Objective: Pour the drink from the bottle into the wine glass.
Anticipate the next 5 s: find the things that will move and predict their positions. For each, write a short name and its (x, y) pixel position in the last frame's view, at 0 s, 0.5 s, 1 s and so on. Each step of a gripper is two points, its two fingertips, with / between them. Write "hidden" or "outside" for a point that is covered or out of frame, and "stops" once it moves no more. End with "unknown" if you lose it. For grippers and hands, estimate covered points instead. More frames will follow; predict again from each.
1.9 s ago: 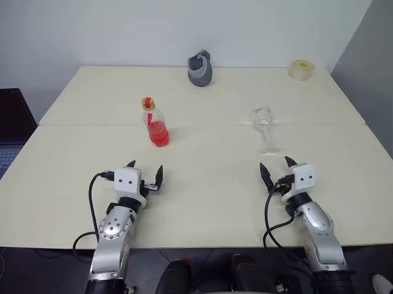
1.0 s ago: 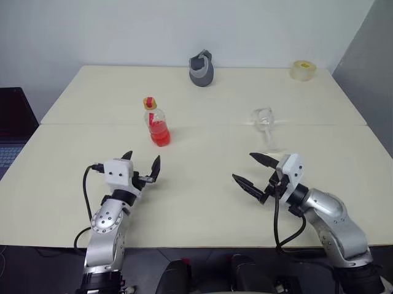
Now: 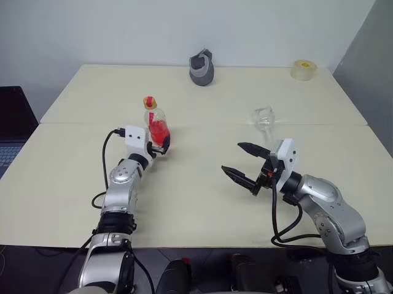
clear plastic bottle of red drink: (156, 124) (156, 124) (175, 131) (202, 145) (222, 164) (222, 166) (222, 171) (225, 170) (228, 167) (231, 164) (231, 164)
yellow bottle cap with red stripe: (149, 103) (149, 103) (171, 111) (202, 126) (226, 145) (227, 147) (228, 154) (230, 153) (234, 149) (237, 146) (237, 146)
left gripper: (144, 130)/(170, 134) (149, 119)/(174, 123) (169, 125)/(190, 131) (200, 139)/(214, 148) (225, 157)/(234, 171) (226, 158)/(236, 172) (227, 164)/(236, 178) (230, 162)/(238, 177) (233, 160)/(241, 174) (236, 157)/(244, 171) (236, 157)/(244, 170)
right gripper: (221, 166)/(237, 144) (220, 166)/(236, 144) (223, 159)/(241, 138) (222, 156)/(241, 134) (218, 156)/(233, 132) (218, 150)/(229, 137) (225, 155)/(229, 149) (226, 153)/(230, 148) (226, 151)/(232, 143) (225, 148)/(234, 139) (229, 147)/(239, 131)

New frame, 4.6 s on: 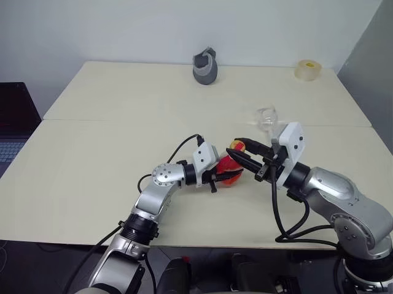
right gripper: (225, 149)/(234, 139) (230, 147)/(241, 130) (235, 146)/(247, 120) (227, 141)/(246, 118) (228, 144)/(248, 123) (231, 147)/(250, 125) (234, 149)/(252, 127) (245, 152)/(263, 128) (234, 153)/(250, 126) (229, 147)/(248, 124) (231, 153)/(250, 130)

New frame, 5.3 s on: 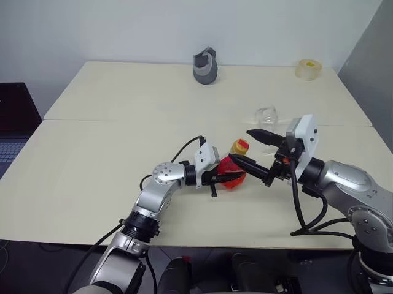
clear plastic bottle of red drink: (233, 166) (233, 166) (233, 167) (224, 157) (214, 147) (186, 135) (157, 127) (153, 125) (152, 125) (146, 126) (144, 127)
yellow bottle cap with red stripe: (241, 146) (247, 142) (265, 142) (276, 160) (287, 179) (297, 191) hidden (301, 193) (299, 192) (296, 191) (295, 190)
left gripper: (238, 159)/(246, 173) (238, 159)/(246, 173) (238, 159)/(246, 173) (226, 149)/(236, 162) (213, 139)/(226, 151) (181, 128)/(197, 136) (148, 121)/(167, 125) (144, 126)/(166, 129) (136, 140)/(162, 145) (177, 138)/(197, 153) (209, 142)/(221, 166)
right gripper: (228, 154)/(246, 132) (237, 146)/(248, 131) (257, 142)/(265, 133) (264, 159)/(275, 145) (271, 176)/(285, 158) (246, 180)/(261, 156) (206, 172)/(218, 145) (201, 173)/(212, 145) (220, 161)/(234, 136) (255, 130)/(275, 121) (261, 129)/(278, 122)

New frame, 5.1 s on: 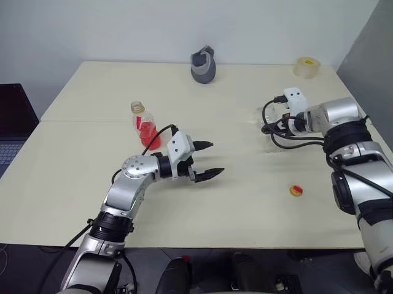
clear wine glass: (269, 127) (267, 125) (262, 128) (251, 138) (243, 145) (243, 141) (243, 139) stops
left gripper: (214, 144)/(225, 168) (217, 144)/(228, 169) (218, 146)/(229, 172) (213, 150)/(223, 175) (213, 153)/(222, 178) (215, 155)/(223, 180) (216, 155)/(225, 180) (215, 154)/(225, 178) (208, 154)/(219, 177) stops
right gripper: (261, 130)/(276, 123) (267, 131)/(274, 126) (266, 133)/(270, 129) (259, 142)/(263, 138) (255, 148)/(257, 143) (255, 145)/(258, 137) (253, 151)/(259, 142) (248, 159)/(260, 150) (249, 154)/(258, 143) (252, 147)/(257, 137) (252, 142)/(255, 132)

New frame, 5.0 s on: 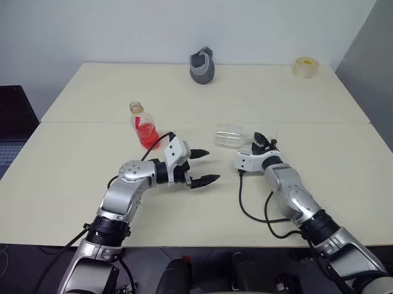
clear wine glass: (244, 137) (230, 132) (217, 128) (209, 124) (215, 128) (221, 132) (224, 132) (226, 133) stops
left gripper: (210, 153)/(220, 176) (199, 151)/(210, 171) (187, 149)/(200, 167) (181, 148)/(194, 166) (184, 143)/(196, 162) (184, 142)/(196, 162) (181, 139)/(196, 161) (150, 145)/(173, 156) (135, 141)/(161, 146) (137, 130)/(163, 134) (142, 124)/(163, 128)
right gripper: (252, 142)/(255, 132) (237, 140)/(240, 133) (221, 138)/(226, 134) (209, 135)/(216, 134) (212, 139)/(219, 138) (211, 151)/(222, 145) (215, 163)/(231, 149) (224, 177)/(239, 156) (224, 182)/(240, 158) (222, 181)/(237, 156) (221, 177)/(238, 152)

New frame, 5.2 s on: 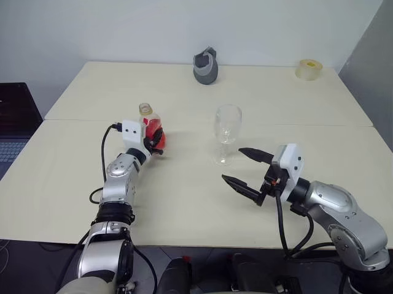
clear plastic bottle of red drink: (152, 127) (184, 83) (194, 88) (200, 88) (204, 84) (203, 81) (202, 79) (202, 78) (199, 78) (181, 92) (163, 105)
left gripper: (144, 124)/(162, 127) (173, 85)/(191, 92) (189, 92)/(192, 79) (196, 92)/(203, 76) (199, 88)/(206, 71) (198, 85)/(204, 67) (197, 82)/(202, 65) (197, 81)/(203, 64) (193, 81)/(200, 65) (174, 92)/(186, 84) (156, 103)/(171, 102)
right gripper: (222, 175)/(238, 149) (225, 151)/(246, 128) (223, 137)/(247, 119) (221, 133)/(246, 116) (222, 132)/(247, 116) (222, 137)/(246, 121) (220, 140)/(244, 124) (219, 142)/(243, 126) (218, 144)/(242, 127) (213, 152)/(234, 132) (208, 161)/(227, 137)

